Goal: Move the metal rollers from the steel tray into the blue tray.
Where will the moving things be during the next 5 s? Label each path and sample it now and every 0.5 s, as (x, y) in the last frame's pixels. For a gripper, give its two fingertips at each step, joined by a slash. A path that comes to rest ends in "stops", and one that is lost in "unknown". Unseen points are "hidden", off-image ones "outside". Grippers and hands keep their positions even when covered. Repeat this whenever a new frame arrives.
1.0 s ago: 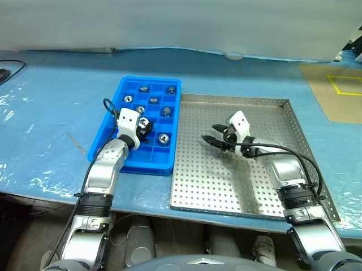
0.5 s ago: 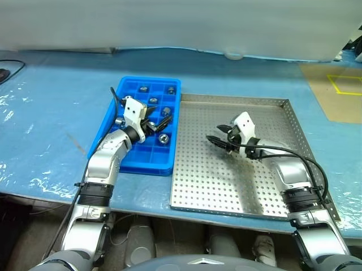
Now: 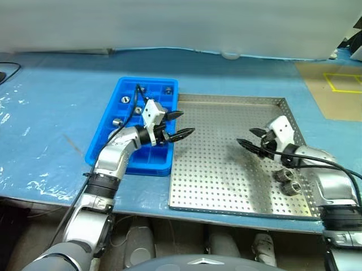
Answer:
metal roller: (284, 175) (277, 170) (268, 164) (259, 158) (251, 153) (242, 140) (235, 132) (230, 130) (221, 116) (195, 88) (127, 70)
metal roller: (291, 188) (284, 182) (276, 176) (269, 168) (263, 157) (255, 144) (247, 136) (242, 134) (232, 119) (207, 92) (188, 104)
left gripper: (184, 113)/(195, 129) (211, 130)/(217, 149) (238, 144)/(239, 167) (243, 144)/(245, 167) (240, 136)/(244, 158) (233, 129)/(242, 142) (230, 126)/(241, 133) (232, 126)/(240, 132) (224, 112)/(227, 112) (198, 85)/(197, 77) (131, 66)/(122, 56)
right gripper: (249, 130)/(236, 139) (270, 147)/(256, 157) (292, 163)/(275, 171) (277, 161)/(263, 167) (267, 155)/(254, 160) (258, 142)/(245, 148) (250, 133)/(237, 140) (245, 131)/(232, 138) (235, 116)/(222, 124) (210, 90)/(198, 98) (191, 101)/(180, 109)

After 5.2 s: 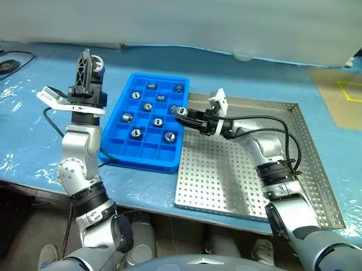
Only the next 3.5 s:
metal roller: (96, 64) (98, 103) (104, 122) (106, 131) (106, 143) hidden hidden (105, 149)
metal roller: (182, 112) (157, 131) (152, 139) (150, 146) (147, 149) (143, 151) (139, 153) (136, 155)
left gripper: (100, 60)/(87, 49) (100, 97)/(103, 92) (107, 115)/(116, 119) (109, 120)/(119, 125) (112, 122)/(124, 129) (137, 117)/(152, 127) (175, 112)/(187, 124) (187, 107)/(200, 123)
right gripper: (184, 110)/(174, 117) (159, 126)/(152, 138) (153, 130)/(147, 144) (152, 129)/(146, 147) (153, 128)/(147, 146) (178, 122)/(169, 136) (216, 112)/(203, 123) (245, 107)/(225, 116)

